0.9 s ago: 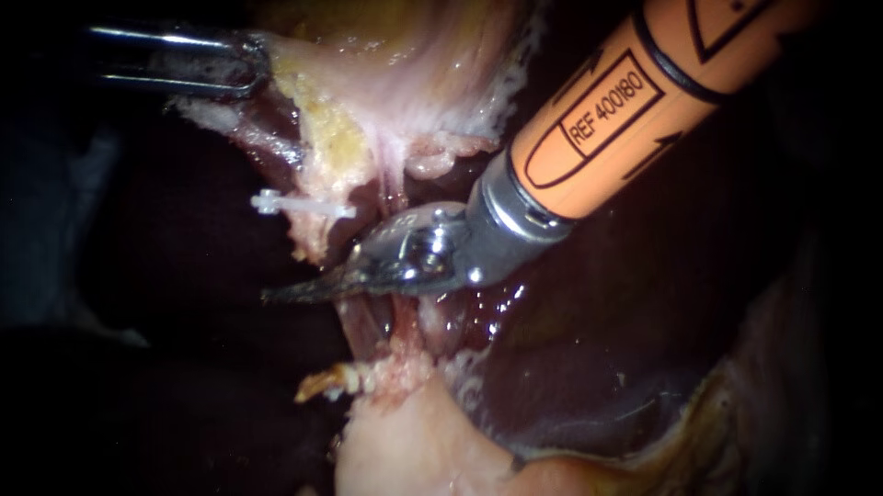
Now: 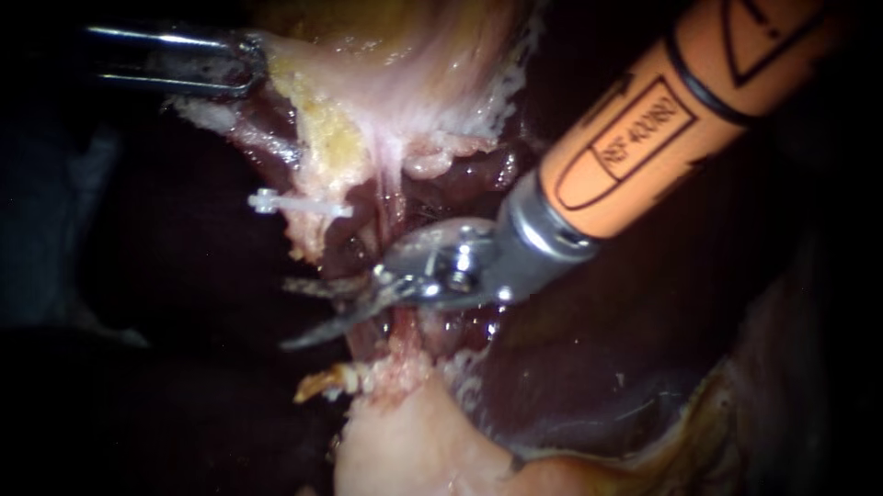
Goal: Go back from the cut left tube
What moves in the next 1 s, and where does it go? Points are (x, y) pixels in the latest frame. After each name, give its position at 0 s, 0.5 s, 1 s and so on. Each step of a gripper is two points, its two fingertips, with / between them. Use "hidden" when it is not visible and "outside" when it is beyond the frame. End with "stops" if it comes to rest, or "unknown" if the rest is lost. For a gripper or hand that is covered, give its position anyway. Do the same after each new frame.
right gripper: (284, 284)/(281, 346) (466, 252)/(470, 339) (559, 231)/(563, 318)

